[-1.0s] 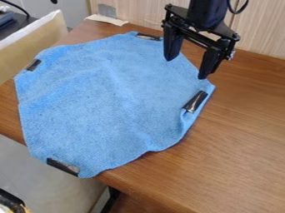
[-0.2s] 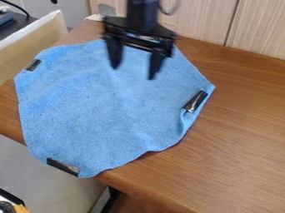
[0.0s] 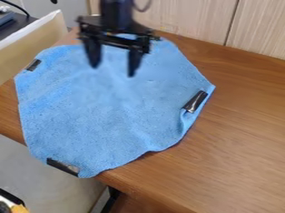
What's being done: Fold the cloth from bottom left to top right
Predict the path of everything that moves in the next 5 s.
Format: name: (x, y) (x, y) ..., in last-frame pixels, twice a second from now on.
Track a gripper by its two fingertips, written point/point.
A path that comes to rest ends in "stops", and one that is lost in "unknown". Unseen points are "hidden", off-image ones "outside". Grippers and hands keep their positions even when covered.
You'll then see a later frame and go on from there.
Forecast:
blue cloth: (108, 100) (108, 100) (108, 100) (108, 100) (110, 100) (111, 100) (120, 100) (138, 95) (147, 92) (150, 92) (150, 93)
black robot gripper: (95, 68)/(131, 76) (39, 86)/(76, 89) (4, 101)/(43, 101) (5, 114)/(38, 114) (26, 111)/(37, 113) (32, 106)/(41, 108) (58, 80)/(67, 82) (109, 58)/(117, 61) (151, 71)/(159, 74) (164, 83)/(175, 88) (157, 84)/(180, 93)

